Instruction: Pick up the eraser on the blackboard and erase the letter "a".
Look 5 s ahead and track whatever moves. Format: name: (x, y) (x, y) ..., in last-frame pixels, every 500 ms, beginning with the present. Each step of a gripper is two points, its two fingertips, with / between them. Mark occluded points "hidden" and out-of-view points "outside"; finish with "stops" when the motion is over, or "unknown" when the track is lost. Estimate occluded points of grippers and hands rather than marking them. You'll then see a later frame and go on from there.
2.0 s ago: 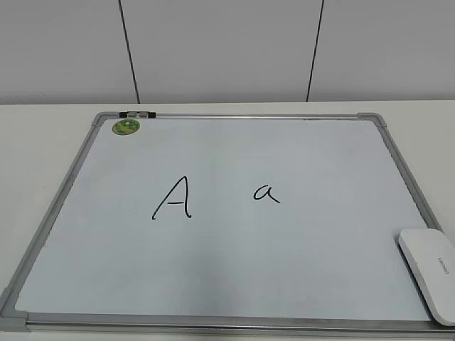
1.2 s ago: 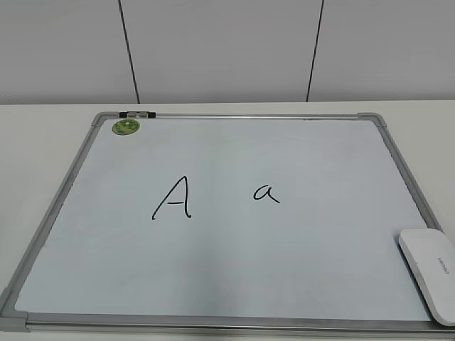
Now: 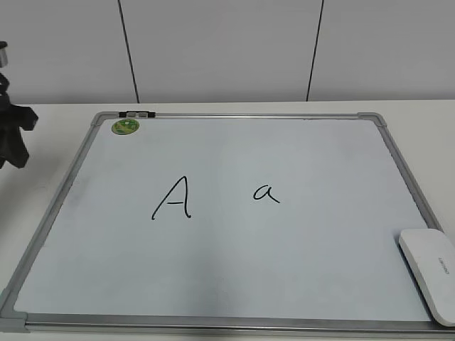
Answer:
robot's left gripper: (12, 142)/(30, 141) (39, 151)/(56, 151) (48, 174)/(64, 174) (52, 177)/(67, 177) (55, 180)/(69, 181) (62, 181)/(64, 182) stops
robot's right gripper: outside outside outside outside outside outside outside outside (442, 265)/outside (423, 269)/outside (417, 284)/outside

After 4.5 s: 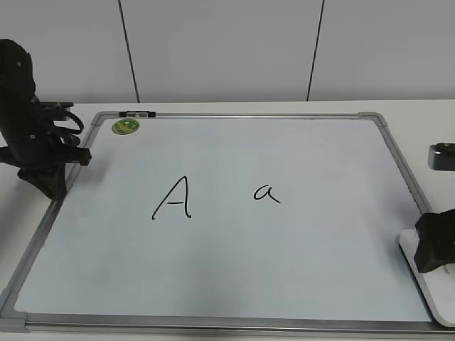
white board eraser: (434, 275) (434, 275) (434, 275) (425, 251) (376, 215) (319, 194) (292, 191) (258, 205) (249, 183) (295, 138) (375, 129)
robot's right gripper: (423, 270)/outside (417, 284)/outside (420, 284)/outside (422, 279)/outside (357, 222)/(392, 217) (300, 196)/(330, 192) (273, 195)/(301, 189) (239, 213)/(267, 202) (215, 214)/(244, 203) (265, 137)/(295, 126) (362, 131)/(396, 127)

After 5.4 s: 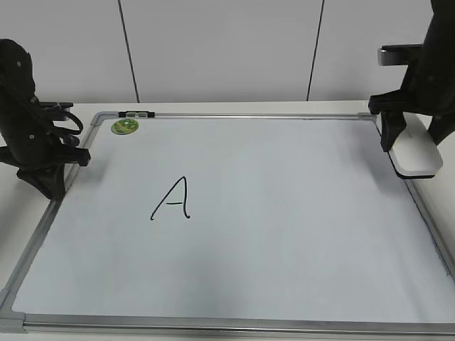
white board eraser: (409, 143) (403, 160) (398, 176) (396, 181) stops
robot's left gripper: (61, 181)/(63, 181) (61, 181)/(63, 181) (61, 181)/(63, 181) (61, 181)/(63, 181) (59, 181)/(63, 181) (8, 133)/(52, 137) outside/(9, 101) outside outside stops
robot's right gripper: (388, 146)/(424, 145) (383, 163)/(417, 162) (378, 183)/(411, 182) (378, 184)/(411, 184) (378, 170)/(420, 169) (390, 129)/(431, 129) (400, 94)/(441, 97) (403, 124)/(449, 125) outside outside outside

